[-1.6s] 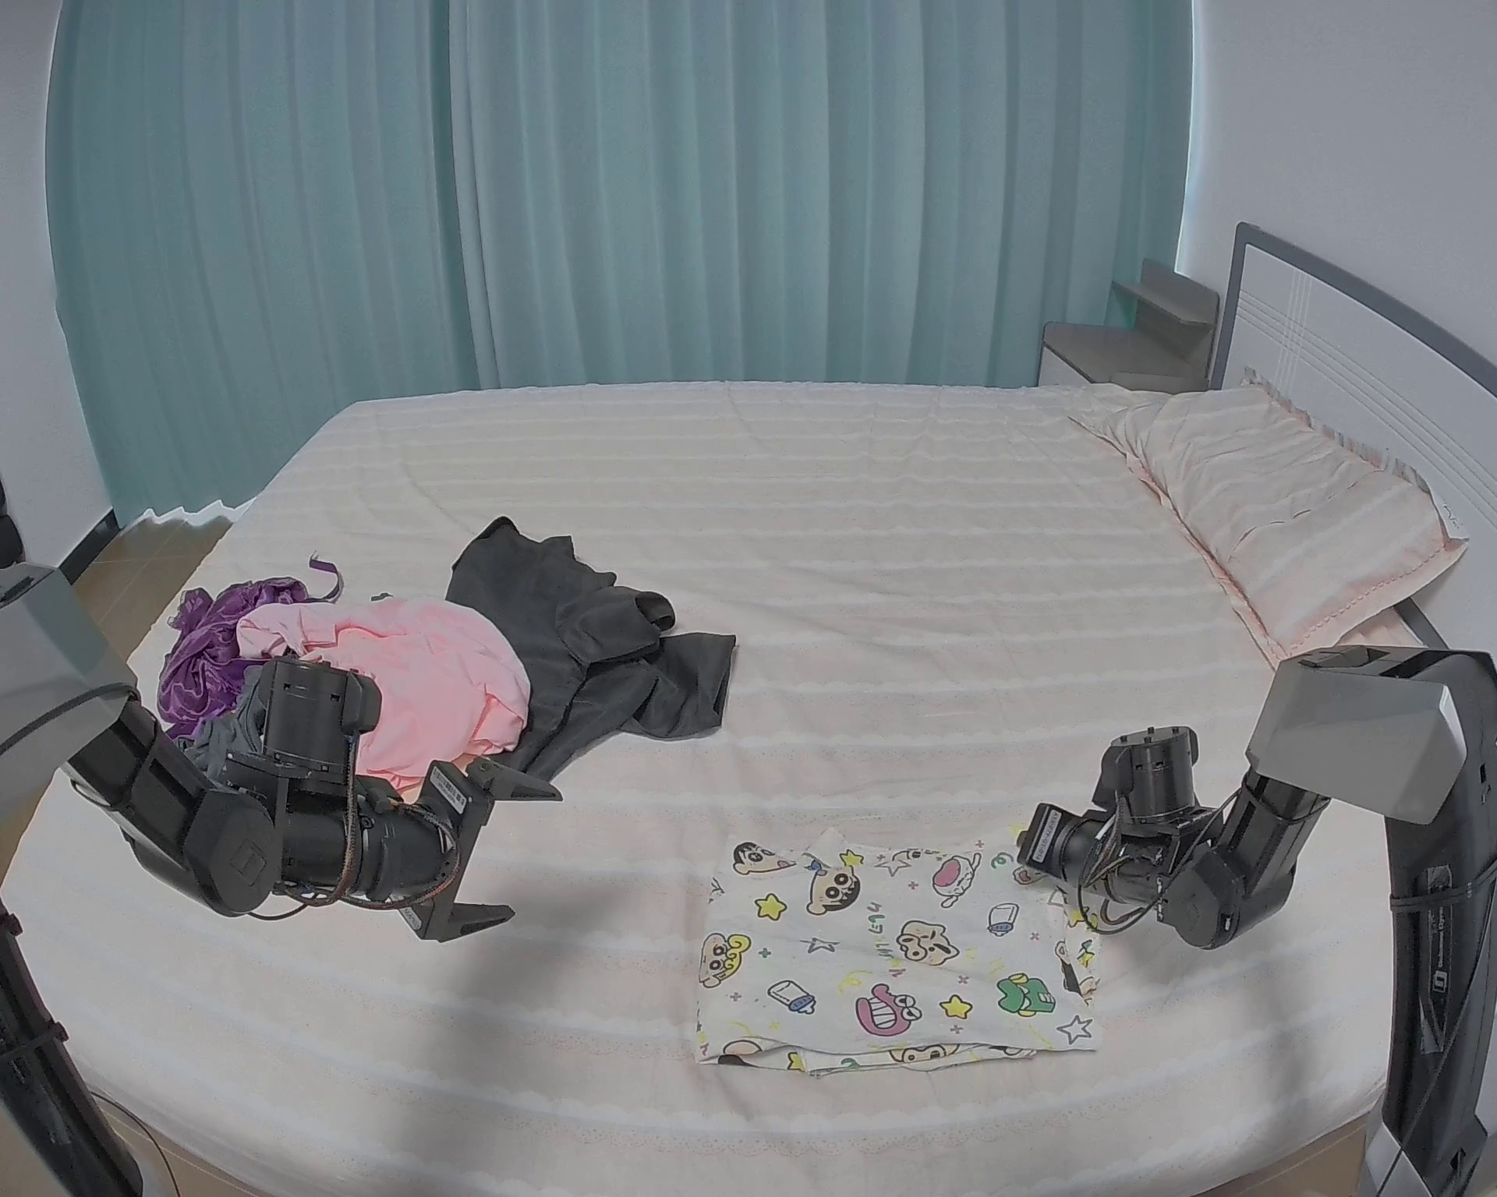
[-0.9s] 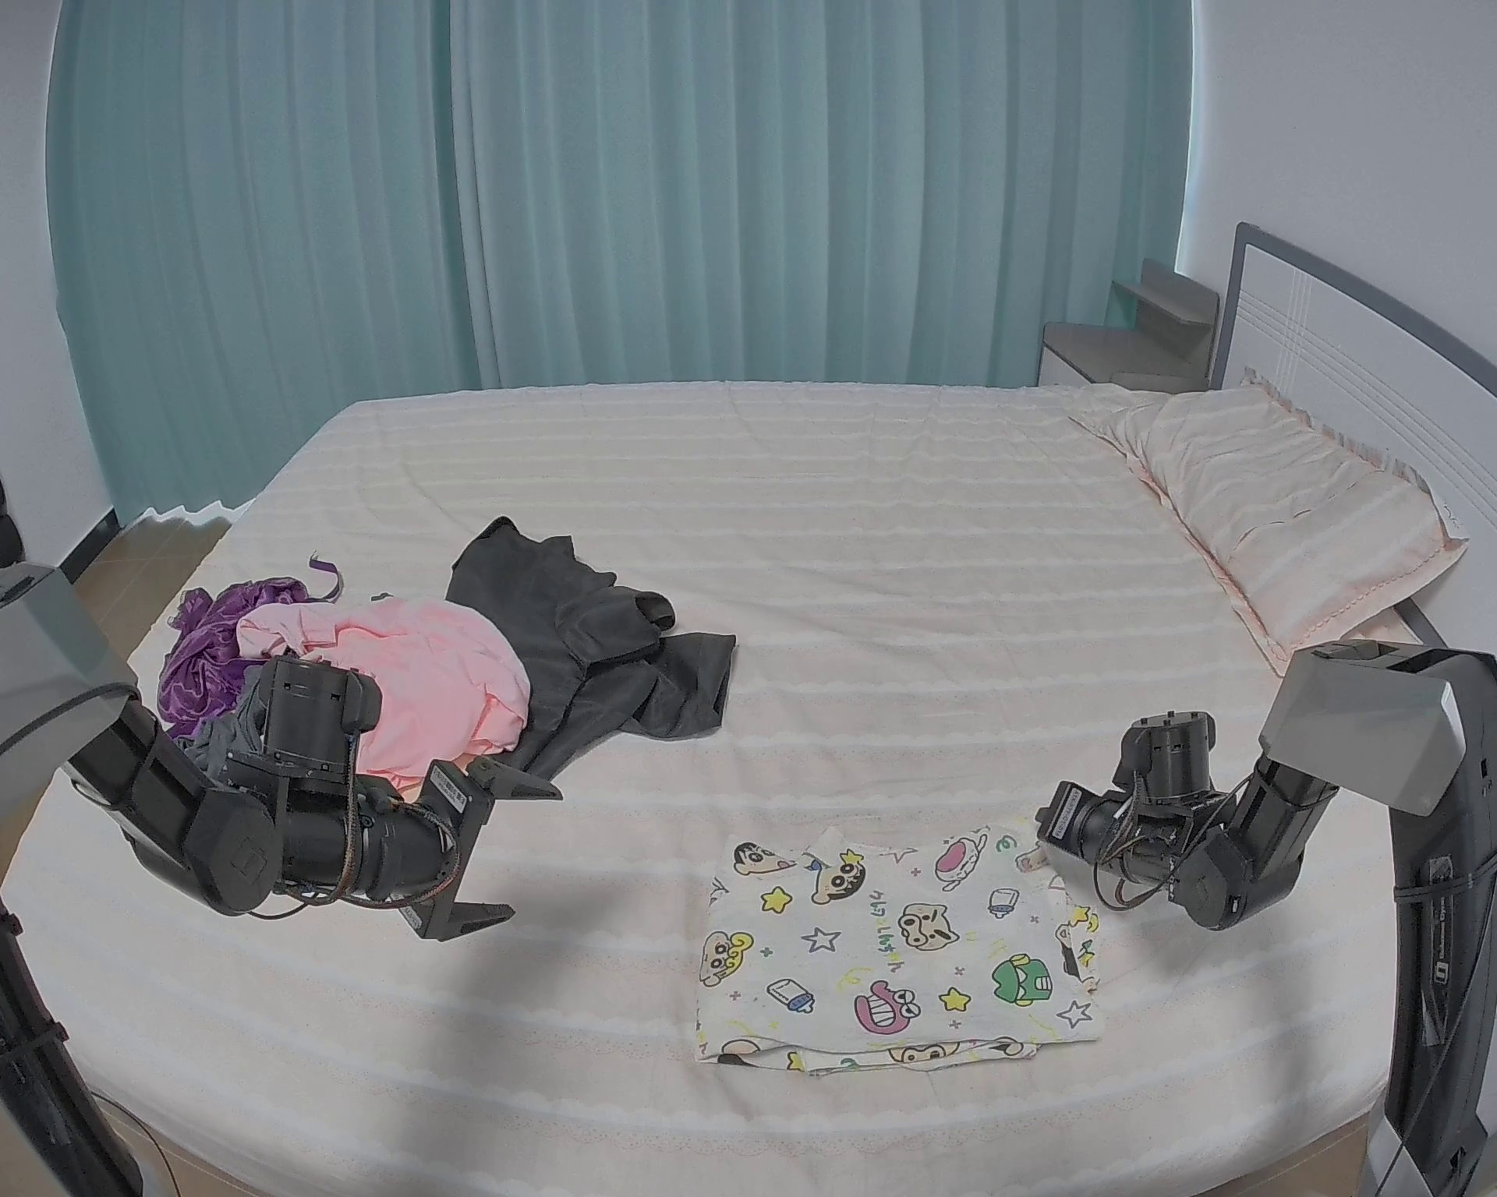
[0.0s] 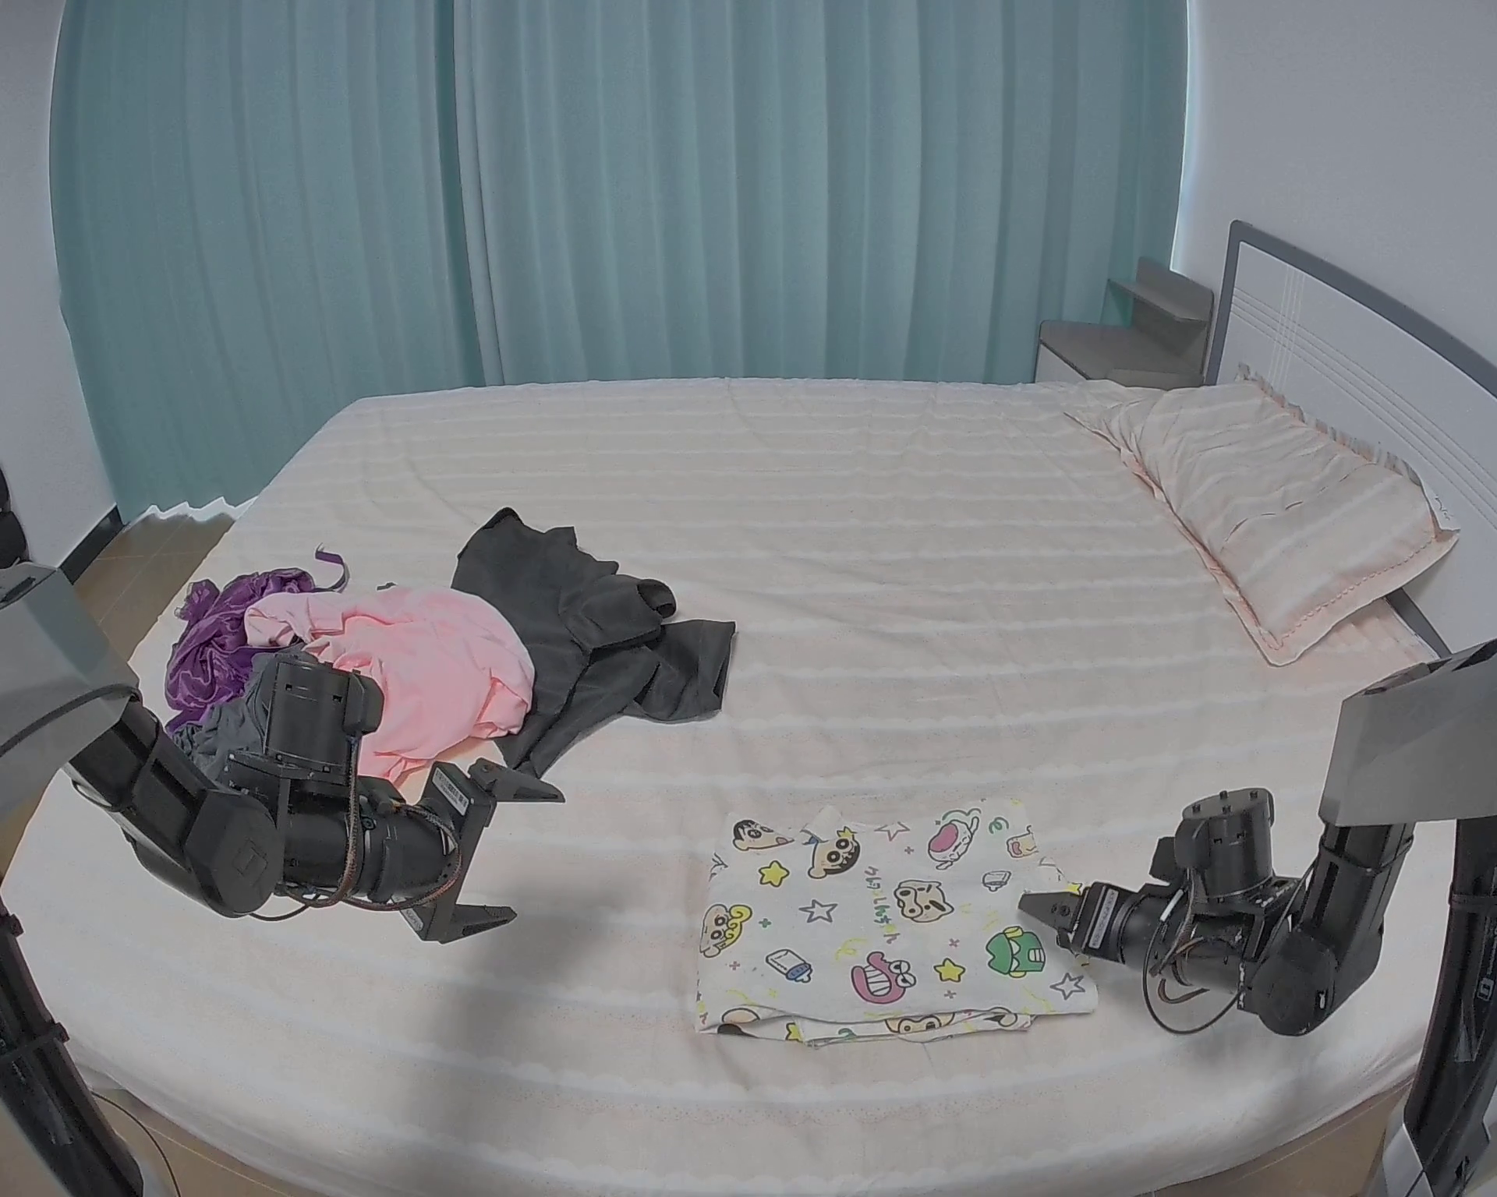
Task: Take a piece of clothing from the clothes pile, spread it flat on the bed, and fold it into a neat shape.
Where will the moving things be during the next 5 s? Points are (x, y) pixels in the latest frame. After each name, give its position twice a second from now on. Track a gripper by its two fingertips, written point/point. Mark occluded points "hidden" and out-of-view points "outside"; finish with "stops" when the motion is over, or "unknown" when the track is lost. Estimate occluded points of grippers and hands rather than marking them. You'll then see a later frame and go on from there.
white cartoon-print garment: (891, 926) (890, 919) (889, 913) (889, 913) (889, 915) (889, 916) (889, 916) (889, 919) (889, 919) (887, 919) (838, 923)
robot's left gripper: (514, 909)/(559, 799) (515, 909)/(561, 801) (515, 910)/(561, 801) (515, 910)/(561, 801) (515, 910)/(561, 801) (515, 909)/(561, 800) (515, 909)/(562, 801) (515, 910)/(562, 801) (515, 915)/(567, 811) (536, 918)/(592, 817) (559, 924)/(621, 828)
robot's right gripper: (1028, 896)/(1108, 921) (1005, 946)/(1086, 960) (1060, 989)/(1064, 989) (1074, 1009)/(1077, 1009) (1036, 975)/(1116, 980) (999, 855)/(1076, 873) (1000, 860)/(1047, 872) (1047, 877)/(1050, 878) (1049, 880)/(1077, 893) (1038, 870)/(1107, 901) (1037, 870)/(1106, 901)

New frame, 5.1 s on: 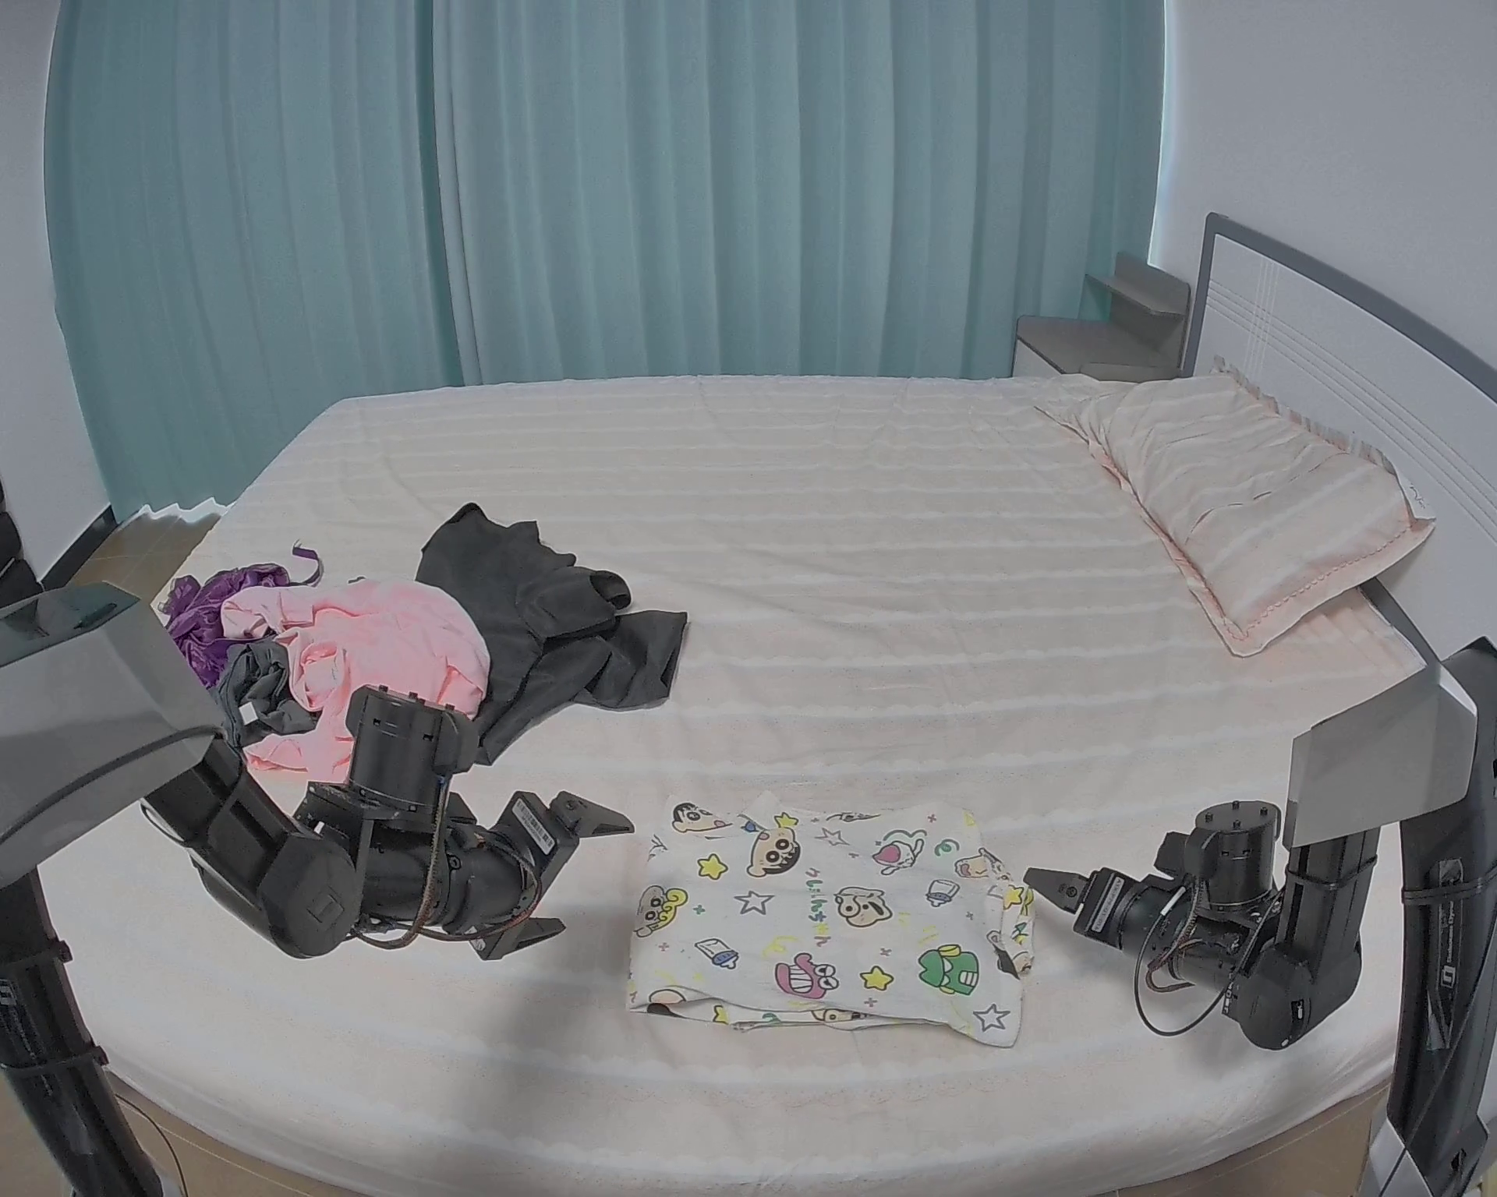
robot's left gripper: (562, 922)/(627, 828) (566, 920)/(657, 870) (602, 918)/(698, 881) (629, 923)/(726, 888) (629, 924)/(725, 887) (631, 924)/(723, 888) (669, 913)/(676, 910) (668, 907)/(675, 904) (661, 919)/(667, 916) stops
robot's right gripper: (1032, 874)/(1102, 904) (964, 902)/(1038, 924) (900, 920)/(976, 931) (948, 888)/(1018, 908) (926, 894)/(997, 912) (892, 918)/(965, 925) (922, 912)/(928, 913) stops

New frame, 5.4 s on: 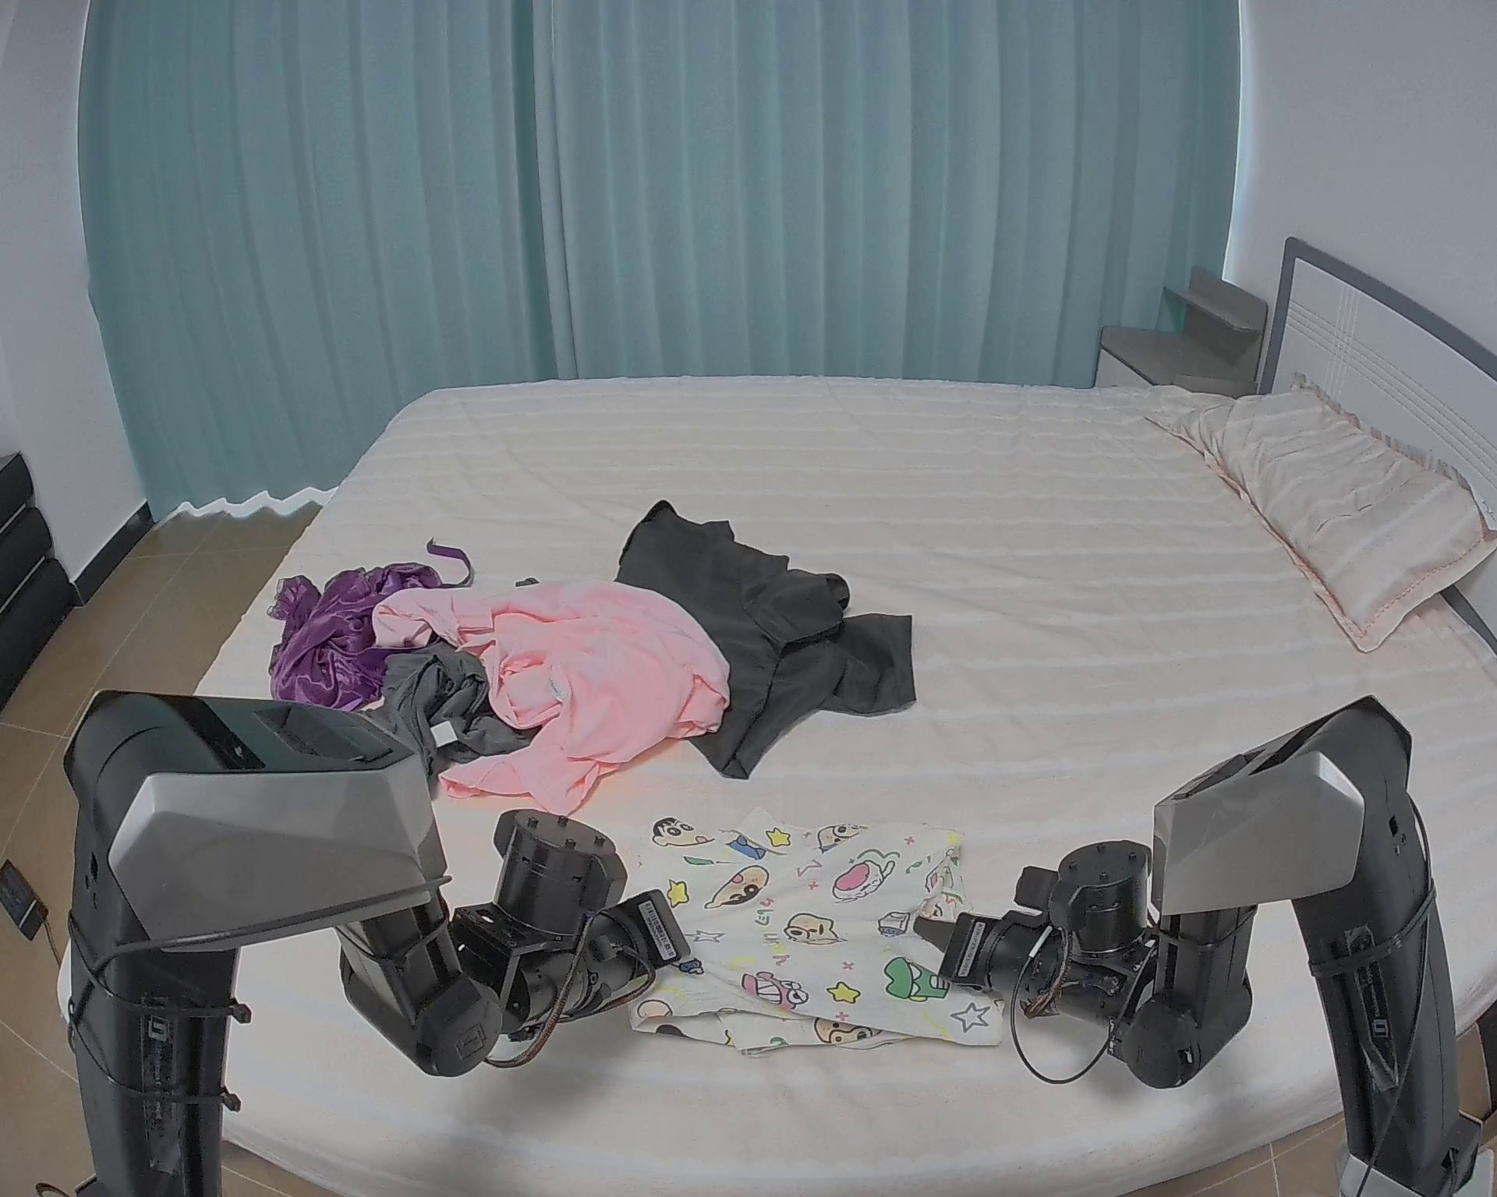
white cartoon-print garment: (809, 935) (812, 940) (828, 956) (828, 956) (828, 956) (830, 958) (830, 959) stops
robot's left gripper: (655, 923)/(661, 920) (655, 923)/(662, 920) (617, 937)/(708, 893) (608, 911)/(680, 846) (609, 906)/(681, 842) stops
robot's right gripper: (928, 918)/(935, 919) (934, 924)/(940, 926) (936, 908)/(1015, 926) (952, 916)/(1032, 922) (913, 947)/(988, 952) (984, 978)/(987, 978) (1023, 1000)/(1027, 999) (969, 883)/(1047, 880) (916, 832)/(993, 852) (961, 841)/(964, 842) (975, 822)/(984, 824)

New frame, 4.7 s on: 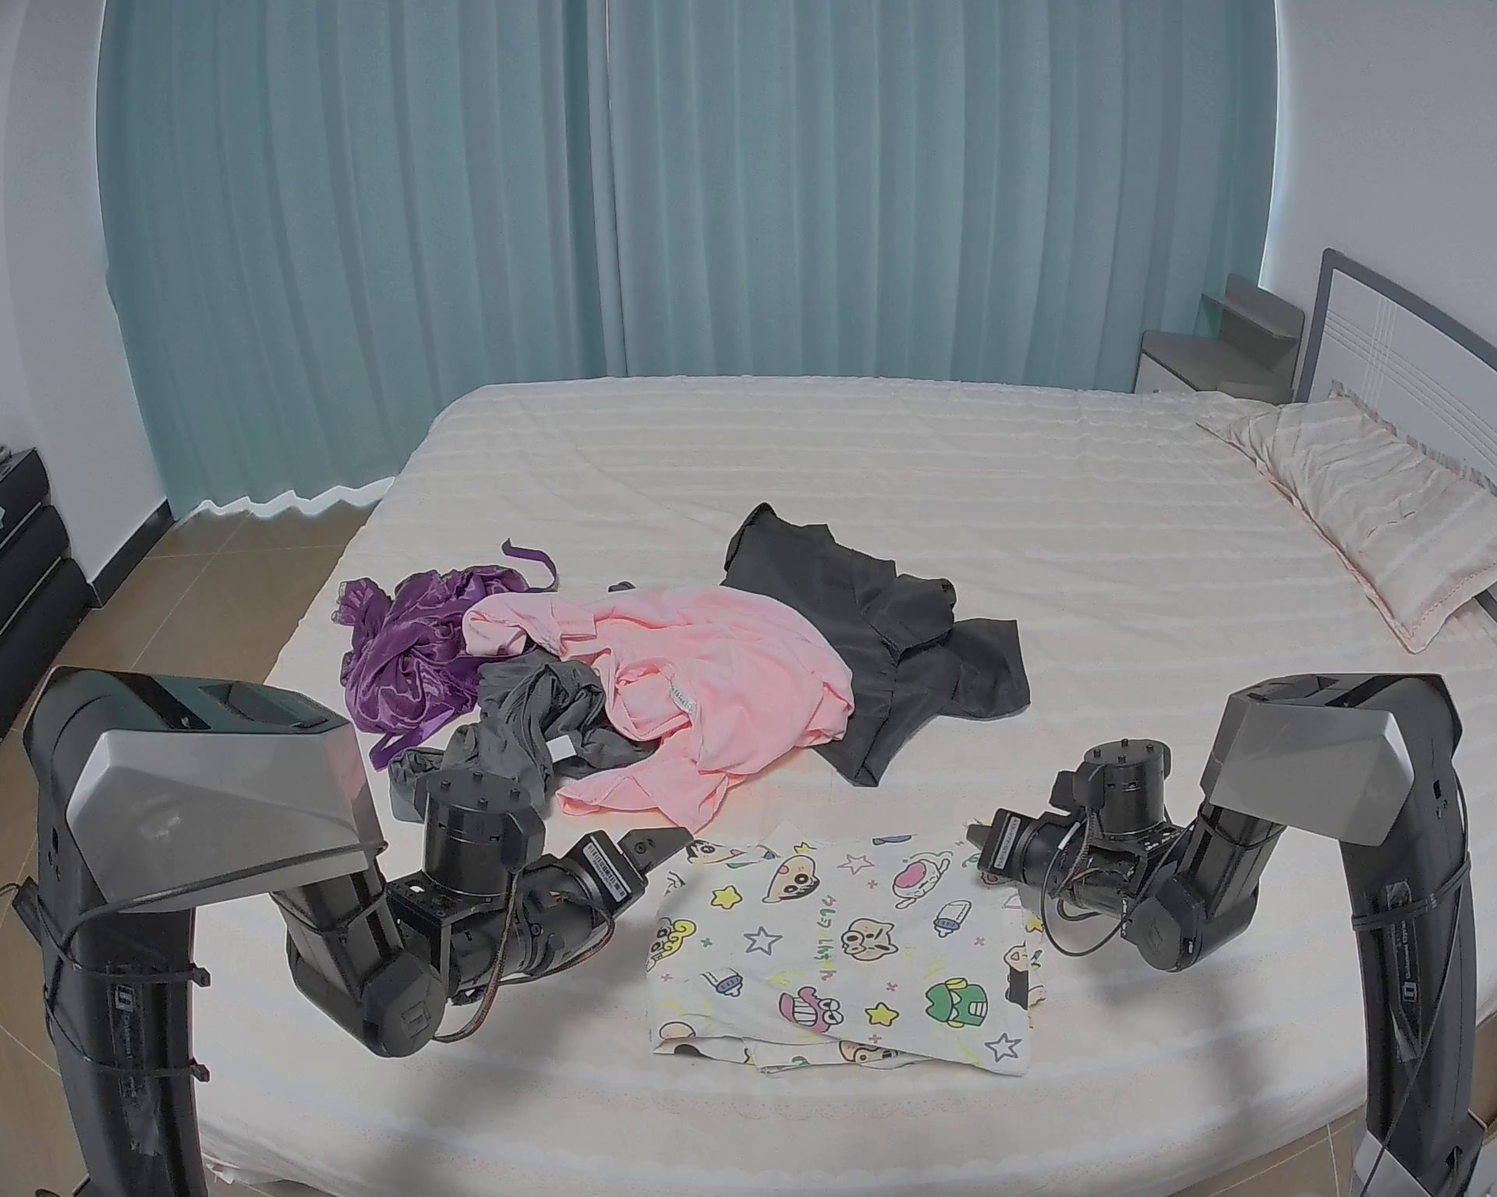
robot's left gripper: (612, 901)/(685, 836) (613, 899)/(686, 834) (613, 899)/(685, 835) (613, 900)/(685, 835) (612, 899)/(683, 835) (564, 827)/(641, 762) (382, 727)/(468, 653) (171, 727)/(246, 663) (1, 830)/(66, 828) outside/(48, 942) outside/(90, 1004)
robot's right gripper: (973, 829)/(976, 830) (955, 807)/(1013, 826) (933, 787)/(1012, 820) (884, 882)/(966, 916) (916, 883)/(996, 918) (1044, 828)/(1122, 862) (1232, 801)/(1296, 832) (1343, 943)/(1400, 925) (1387, 1006)/(1465, 955) (1414, 997)/outside (1440, 984)/outside

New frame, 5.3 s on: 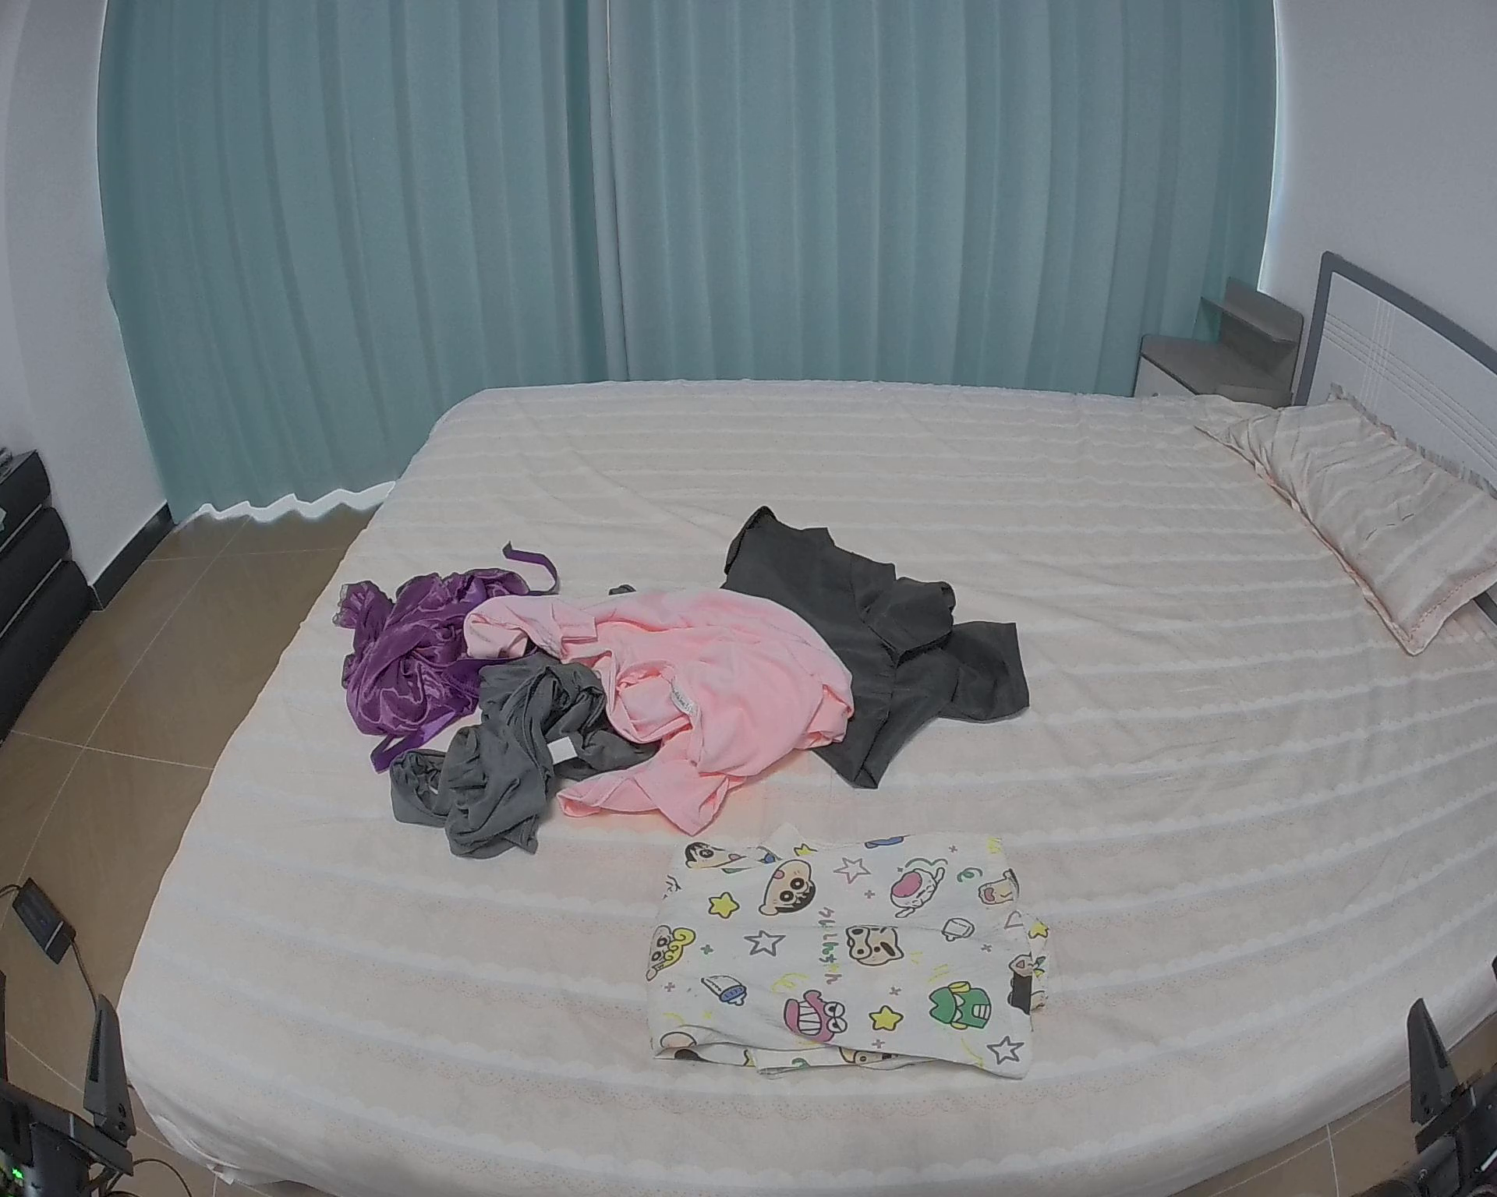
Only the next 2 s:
robot's left gripper: (3, 971)/(103, 999) (67, 996)/(174, 1052) stops
robot's right gripper: (1421, 999)/outside (1397, 1027)/(1478, 944) (1408, 1007)/(1481, 953) stops

